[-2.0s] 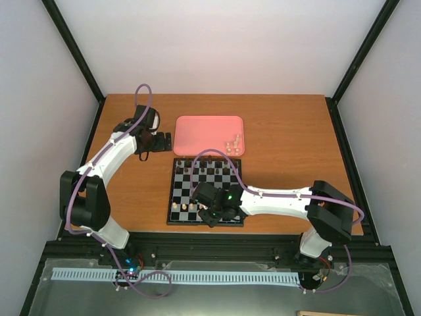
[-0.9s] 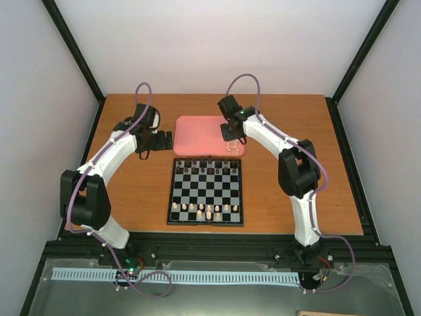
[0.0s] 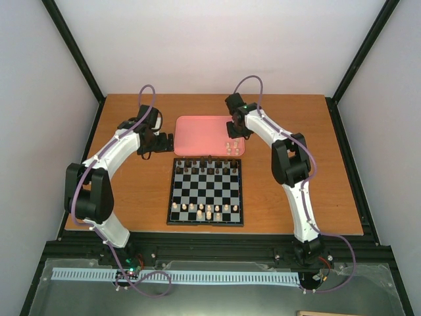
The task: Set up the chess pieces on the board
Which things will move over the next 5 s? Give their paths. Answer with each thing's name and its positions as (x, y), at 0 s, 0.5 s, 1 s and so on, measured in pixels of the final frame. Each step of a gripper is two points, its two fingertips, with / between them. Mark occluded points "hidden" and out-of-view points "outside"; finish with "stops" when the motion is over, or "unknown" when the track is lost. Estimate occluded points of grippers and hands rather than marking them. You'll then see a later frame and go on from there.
robot's left gripper: (150, 149)/(172, 147) (149, 148)/(172, 146) (149, 149)/(172, 146) (142, 157)/(163, 150) (139, 164)/(160, 154) stops
robot's right gripper: (235, 135)/(241, 134) (236, 137)/(239, 137) (232, 117)/(234, 117) (187, 169)/(189, 168) (185, 212)/(186, 210) (183, 215)/(184, 213) (185, 214)/(187, 212) (190, 217)/(192, 215) (189, 215)/(190, 213) stops

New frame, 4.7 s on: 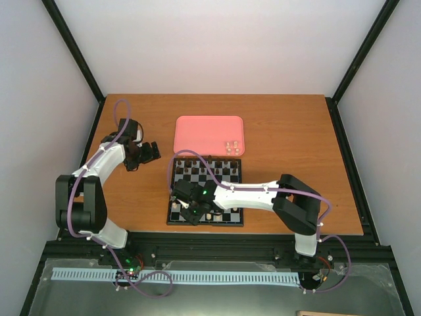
robot's right gripper: (189, 214)/(191, 211) (189, 216)/(192, 211) (188, 212)/(192, 206) (190, 204)/(194, 199) (193, 206)/(196, 203) (195, 212)/(198, 209) (195, 215)/(199, 210) (194, 215)/(198, 210) (195, 214)/(198, 210) (197, 213)/(200, 210) (197, 214)/(202, 209)

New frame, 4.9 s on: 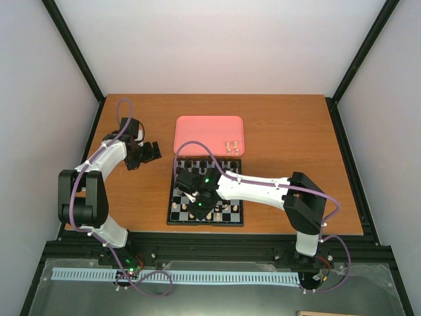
robot's right gripper: (198, 213)/(201, 209) (195, 214)/(201, 208) (194, 216)/(199, 210) (195, 216)/(198, 212) (196, 215)/(198, 212) (198, 213)/(199, 211) (200, 216)/(201, 214) (200, 216)/(201, 214) (198, 217)/(203, 211) (197, 207)/(204, 200) (214, 142)/(224, 138)

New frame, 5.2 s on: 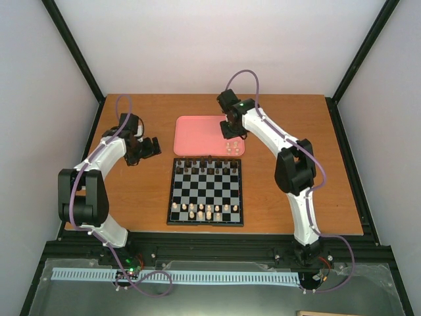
robot's left gripper: (140, 159)/(160, 151) (138, 157)/(159, 149) (139, 157)/(159, 149) (139, 157)/(160, 149) (139, 157)/(159, 149) (138, 157)/(159, 149) (137, 163)/(158, 155) stops
robot's right gripper: (229, 135)/(236, 133) (234, 138)/(241, 136) (232, 145)/(239, 143) (232, 145)/(237, 144) (235, 141)/(238, 140) (202, 134)/(205, 132) (182, 203)/(184, 200) (174, 210)/(176, 207) (177, 214)/(179, 212) stops

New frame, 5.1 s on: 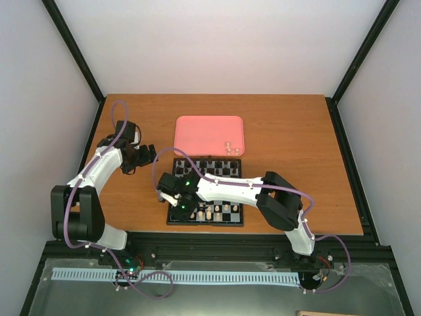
robot's right gripper: (180, 216)/(182, 213) (180, 217)/(182, 213) (180, 217)/(183, 213) (181, 217)/(184, 211) (173, 204)/(180, 194) (216, 137)/(226, 134) (223, 143)/(232, 140) (225, 145)/(232, 143) (225, 143)/(227, 143) (225, 137)/(226, 136) (225, 120)/(226, 119)

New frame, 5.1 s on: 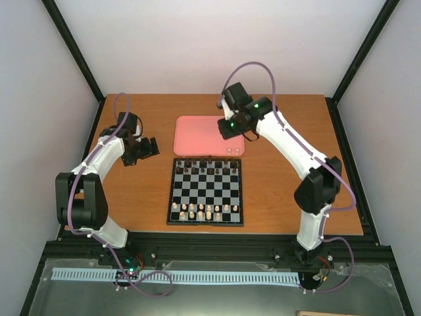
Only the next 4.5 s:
robot's right gripper: (224, 132)/(225, 131) (232, 201)/(233, 200) (228, 210)/(229, 209) (224, 208)/(225, 208) (223, 211)/(224, 210) (222, 212)/(226, 210) (219, 204)/(228, 198) (228, 156)/(239, 152) (232, 149)/(240, 147) (233, 152)/(241, 150)

